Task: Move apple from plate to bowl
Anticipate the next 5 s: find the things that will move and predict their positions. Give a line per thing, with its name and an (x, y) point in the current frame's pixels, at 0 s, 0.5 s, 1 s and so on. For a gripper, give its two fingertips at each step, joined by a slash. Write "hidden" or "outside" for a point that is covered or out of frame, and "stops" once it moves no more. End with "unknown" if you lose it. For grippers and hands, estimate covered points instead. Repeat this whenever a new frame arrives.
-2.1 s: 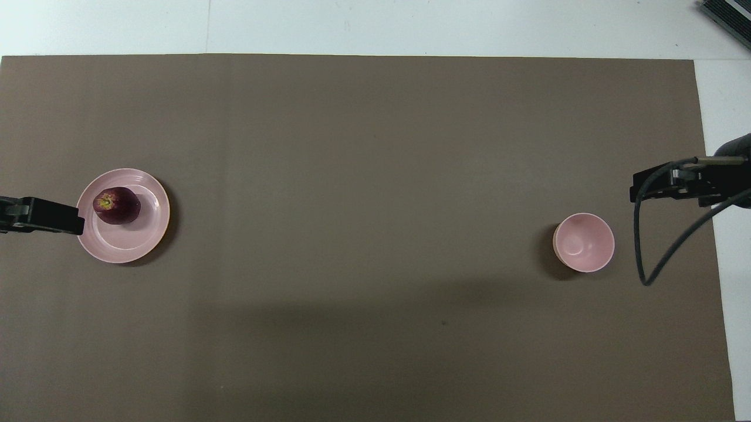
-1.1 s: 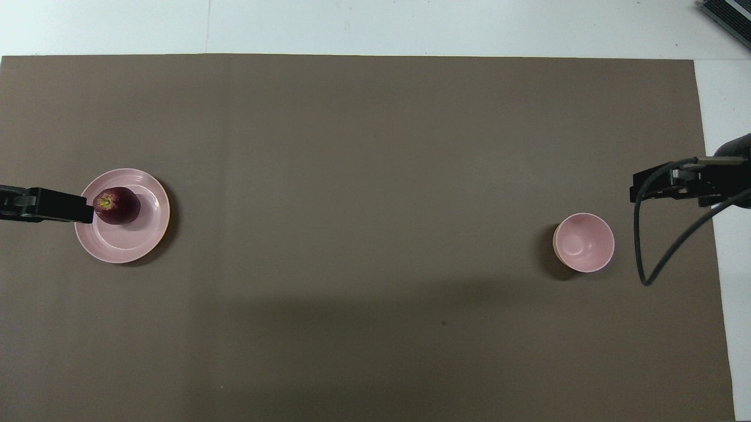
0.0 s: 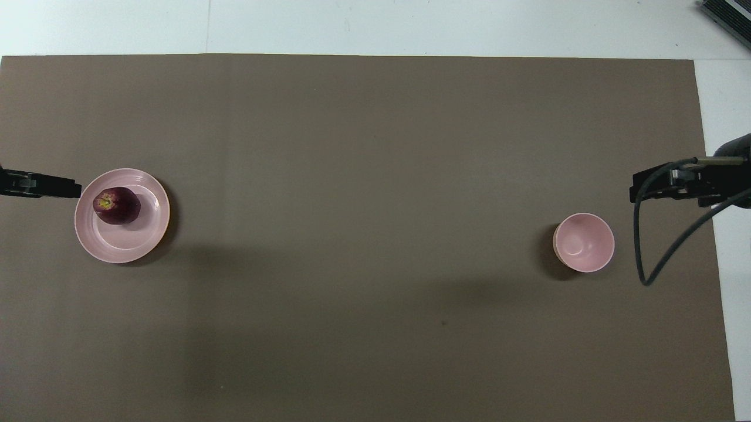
dark red apple: (116, 205) (116, 205) (116, 205) (116, 205) (119, 206) (120, 206) (116, 199) (128, 202) (157, 207) (205, 203) (271, 209)
robot's left gripper: (75, 190)/(21, 187) (115, 203)/(76, 186) (127, 213)/(93, 191) (130, 213)/(97, 190) (137, 220)/(105, 197) (134, 216)/(110, 198) (131, 208)/(107, 194) (143, 211)/(121, 203) (170, 206)/(157, 206) (216, 201)/(207, 205) (299, 211)/(282, 215)
robot's right gripper: (699, 199)/(635, 195) (699, 199)/(634, 195) (699, 199)/(634, 195) (698, 199)/(634, 195) (696, 200)/(632, 197) (682, 200)/(619, 198) (636, 218)/(581, 208) (565, 239)/(519, 206) (493, 249)/(459, 198) (423, 243)/(404, 185) (379, 255)/(366, 195)

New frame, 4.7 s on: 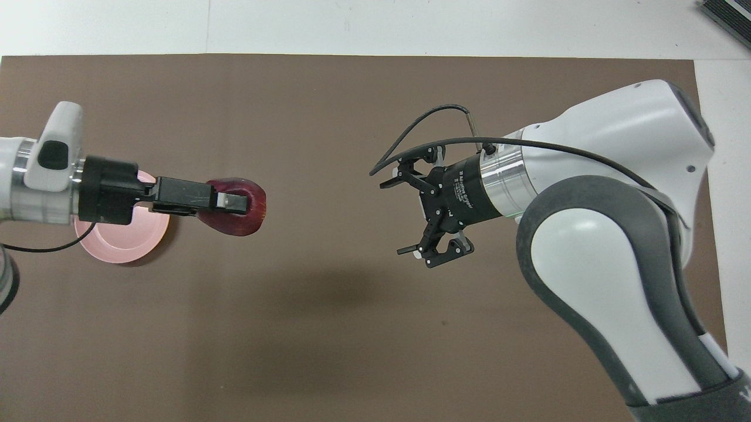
dark red apple: (231, 206) (293, 210) (322, 208) (335, 215) (336, 216) (339, 217) (377, 213) (441, 219) (509, 227) (576, 223) (618, 231)
robot's left gripper: (248, 204)/(236, 209) (309, 206)/(292, 212) (338, 202)/(320, 209) (351, 212)/(331, 218) (350, 212)/(332, 219) (351, 212)/(332, 220) (347, 201)/(323, 217) (309, 191)/(276, 209) (218, 206)/(163, 211) (146, 207)/(81, 203) (97, 213)/(32, 207)
robot's right gripper: (400, 248)/(384, 189) (370, 255)/(360, 194) (357, 252)/(351, 192) (350, 249)/(346, 188) (338, 245)/(337, 193) (339, 245)/(338, 196) (374, 243)/(368, 195) (444, 249)/(429, 204) (520, 242)/(490, 208) (611, 221)/(571, 204) (637, 228)/(599, 219)

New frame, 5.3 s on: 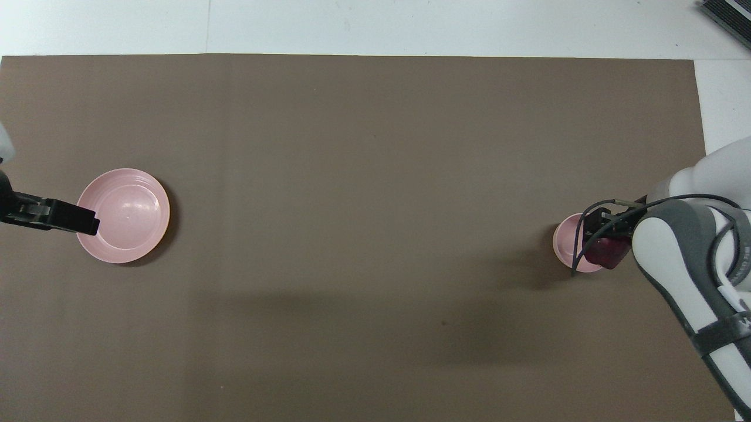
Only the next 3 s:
dark red apple: (607, 247) (585, 248) (579, 243) stops
robot's left gripper: (92, 226)/(27, 217) (92, 228)/(26, 219) (59, 215)/outside (53, 221)/outside (51, 222)/outside (55, 221)/outside (64, 221)/outside
robot's right gripper: (622, 243)/(586, 235) (602, 247)/(568, 239) (639, 225)/(592, 215) (697, 190)/(640, 179) (719, 199)/(655, 190) stops

